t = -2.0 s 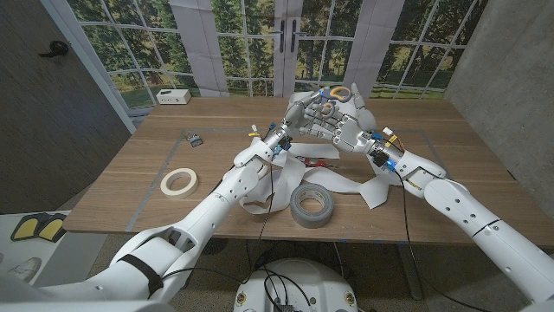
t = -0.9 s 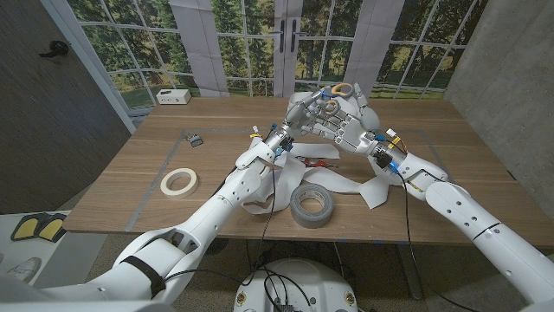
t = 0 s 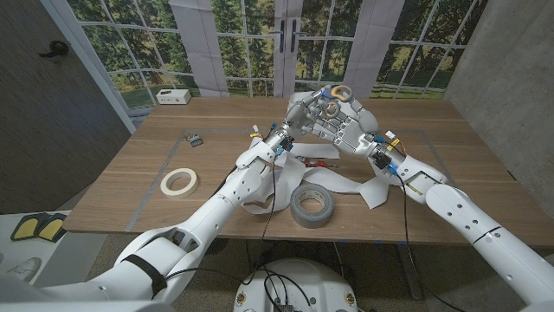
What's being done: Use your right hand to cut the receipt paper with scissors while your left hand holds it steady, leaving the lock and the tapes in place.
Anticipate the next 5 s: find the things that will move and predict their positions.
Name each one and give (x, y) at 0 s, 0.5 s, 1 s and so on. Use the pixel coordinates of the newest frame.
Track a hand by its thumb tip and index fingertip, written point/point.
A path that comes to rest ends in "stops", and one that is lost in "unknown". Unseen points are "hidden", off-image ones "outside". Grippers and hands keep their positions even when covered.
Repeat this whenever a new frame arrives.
grey and orange scissors: (333, 96) (333, 98) (334, 100) (334, 102) (335, 103) (337, 103) (340, 104) (346, 105) (351, 107) (349, 104) (343, 101)
right robot hand: (345, 93)/(320, 107) (342, 95)/(320, 108) (342, 99)/(320, 109) (340, 106)/(316, 112) (337, 113)/(313, 117) (336, 117)/(312, 122) (335, 120)/(309, 126) (336, 121)/(315, 125) (339, 119)/(327, 125) (339, 119)/(326, 127) (337, 120)/(320, 127)

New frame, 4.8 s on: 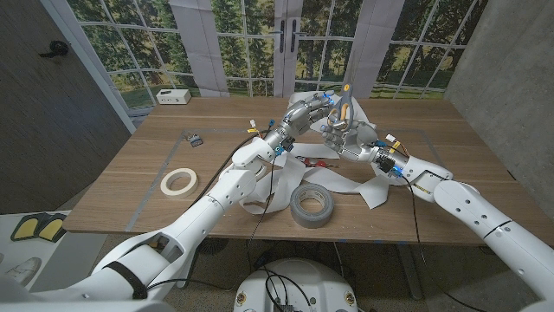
left robot hand: (329, 101) (326, 103) (325, 103) (319, 101) stops
right robot hand: (338, 120)/(322, 127) (337, 120)/(318, 127) (337, 120)/(319, 127) (338, 120)/(319, 126) (340, 119)/(319, 128) (346, 113)/(317, 129) (349, 107)/(317, 128) (350, 105)/(317, 127) (349, 104)/(316, 126) (350, 102)/(313, 123) (351, 100)/(314, 120)

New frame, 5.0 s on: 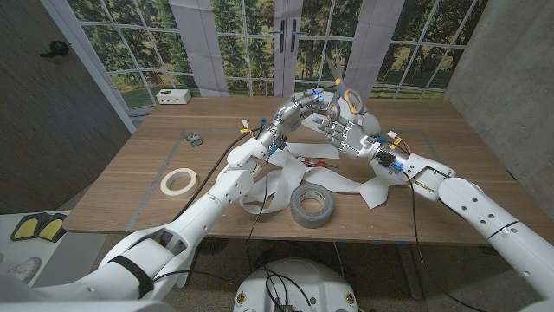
left robot hand: (319, 98) (316, 98) (311, 96) (308, 97) (307, 100) (308, 103) (311, 106) (314, 107) (317, 110) (320, 113) (323, 115)

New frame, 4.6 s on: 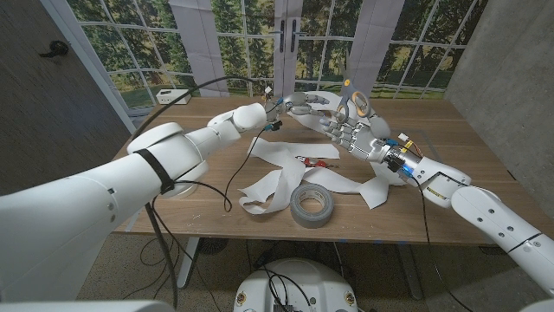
left robot hand: (321, 114) (324, 115) (325, 115) (328, 116) (331, 117) (335, 118) (336, 121) (337, 123) (336, 127) (334, 130) (334, 133)

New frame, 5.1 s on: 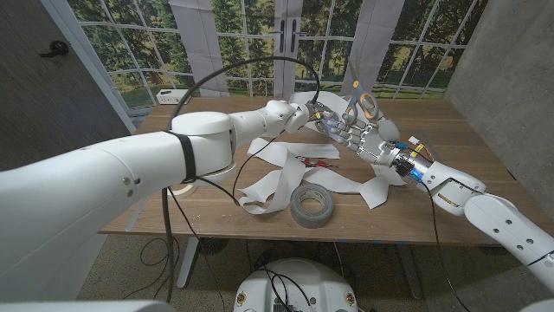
grey and orange scissors: (359, 100) (359, 100) (359, 99) (358, 99) (357, 98) (356, 99) (354, 102) (352, 103) (352, 105) stops
left robot hand: (334, 133) (333, 135) (332, 136) (329, 136) (327, 135) (326, 132) (326, 128) (323, 123) (322, 118) (322, 113) (322, 108)
right robot hand: (367, 104)/(328, 122) (367, 104)/(328, 122) (367, 103)/(328, 122) (366, 102)/(326, 121) (365, 102)/(324, 121) (363, 103)/(323, 122) (361, 105)/(322, 124) (359, 107)/(322, 126) (358, 108)/(322, 128) stops

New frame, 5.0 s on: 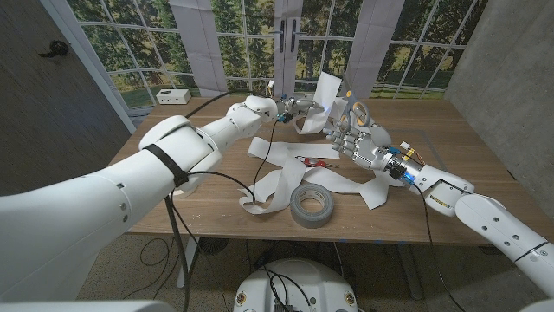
grey and orange scissors: (352, 108) (352, 108) (353, 110) (355, 111) (357, 114) (359, 116) (362, 117) stops
left robot hand: (322, 108) (325, 107) (325, 105) (324, 103) (325, 101) (325, 98) (324, 96) (324, 94) stops
right robot hand: (358, 112)/(324, 131) (358, 112)/(324, 131) (360, 113)/(325, 132) (361, 115)/(327, 133) (364, 117)/(329, 136) (366, 119)/(332, 137) (368, 121)/(334, 139) (370, 123)/(336, 140) stops

